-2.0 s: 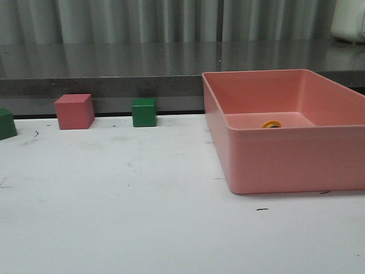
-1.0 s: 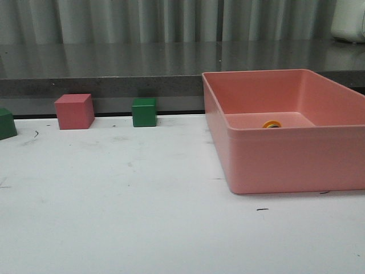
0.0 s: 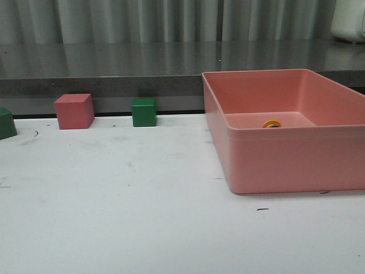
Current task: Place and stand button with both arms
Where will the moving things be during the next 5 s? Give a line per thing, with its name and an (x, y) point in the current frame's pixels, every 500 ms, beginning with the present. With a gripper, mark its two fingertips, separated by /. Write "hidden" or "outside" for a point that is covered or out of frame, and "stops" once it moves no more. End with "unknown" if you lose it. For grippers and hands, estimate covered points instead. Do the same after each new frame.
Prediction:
yellow-capped push button: (279, 136) (279, 136) (279, 136) (279, 136) (279, 136) (281, 137) (285, 131) (262, 108) (174, 64) (77, 107) (110, 161)
robot's right gripper: outside outside outside (289, 44)/(336, 45) (267, 108)/(305, 108) (270, 140)/(304, 140) (274, 142)/(295, 142) (280, 95)/(303, 96) (185, 35)/(209, 39) (60, 114)/(90, 115) (95, 168)/(121, 167)

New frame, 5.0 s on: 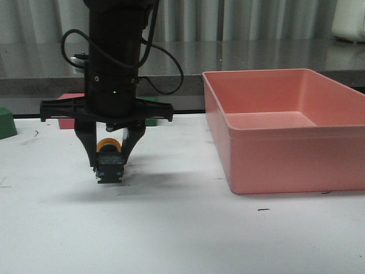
yellow-capped push button: (109, 161) (112, 171) stops
robot's left gripper: outside outside outside outside outside outside outside outside outside (14, 62)/(63, 61) (80, 139)/(127, 135)
robot's right gripper: (95, 167)/(120, 166) (93, 176)/(125, 173) (85, 117)/(103, 118) (94, 64)/(94, 64) (272, 18)/(272, 18) outside outside outside stops

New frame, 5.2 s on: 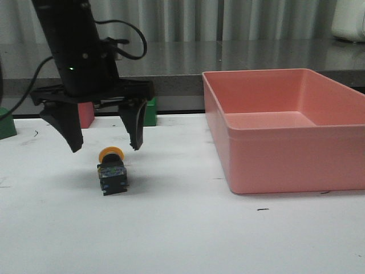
yellow-capped push button: (112, 171) (112, 171) (111, 171) (99, 158) (87, 118) (77, 137) (68, 156) (66, 160) (64, 162) stops
robot's left gripper: (88, 155)/(134, 153) (90, 175)/(132, 174) (101, 174)/(126, 172) (97, 157)/(115, 157) (84, 104)/(102, 104) (62, 104)/(78, 105) (67, 151)/(82, 154) (68, 159)/(84, 161) (66, 157)/(91, 161) (29, 73)/(61, 73) outside

